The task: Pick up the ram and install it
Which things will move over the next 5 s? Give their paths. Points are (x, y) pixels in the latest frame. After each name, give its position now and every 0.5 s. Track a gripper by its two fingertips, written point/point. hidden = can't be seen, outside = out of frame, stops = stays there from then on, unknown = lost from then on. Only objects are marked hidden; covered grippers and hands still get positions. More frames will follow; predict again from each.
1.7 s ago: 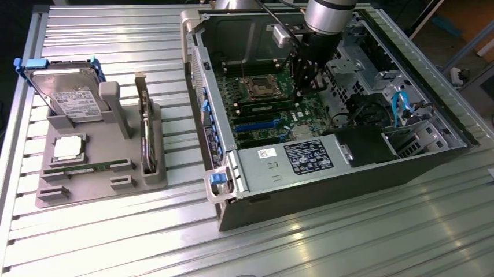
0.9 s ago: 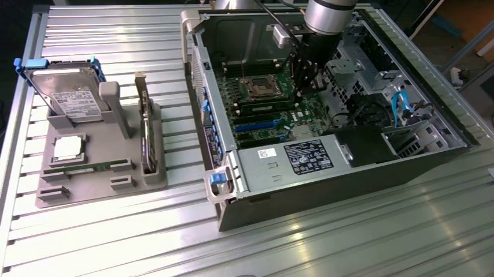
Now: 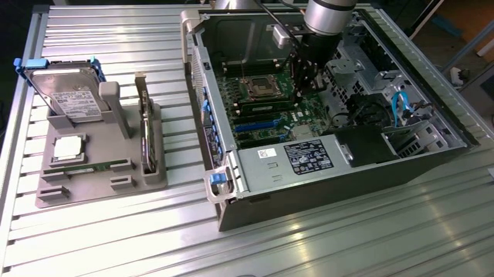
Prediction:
gripper: (297, 100)/(297, 100) (297, 100)/(297, 100) (297, 98)/(298, 98) (299, 96)/(299, 96) (299, 95)/(299, 95) (295, 96)/(295, 96) (286, 97)/(286, 97) (275, 98)/(275, 98) (269, 99)/(269, 99) stops

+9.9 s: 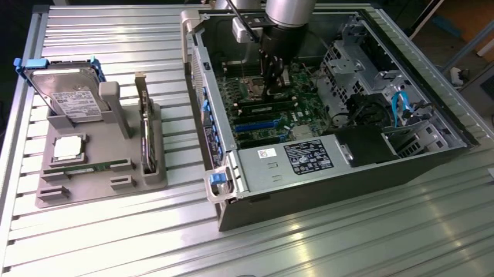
gripper: (268, 98)/(268, 98) (268, 98)/(268, 98) (269, 97)/(269, 97) (269, 94)/(269, 94) (270, 91)/(270, 91) (271, 89)/(271, 89) (272, 85)/(272, 85) (274, 81)/(274, 81) (275, 76)/(275, 76) (277, 72)/(277, 72) (278, 69)/(278, 69)

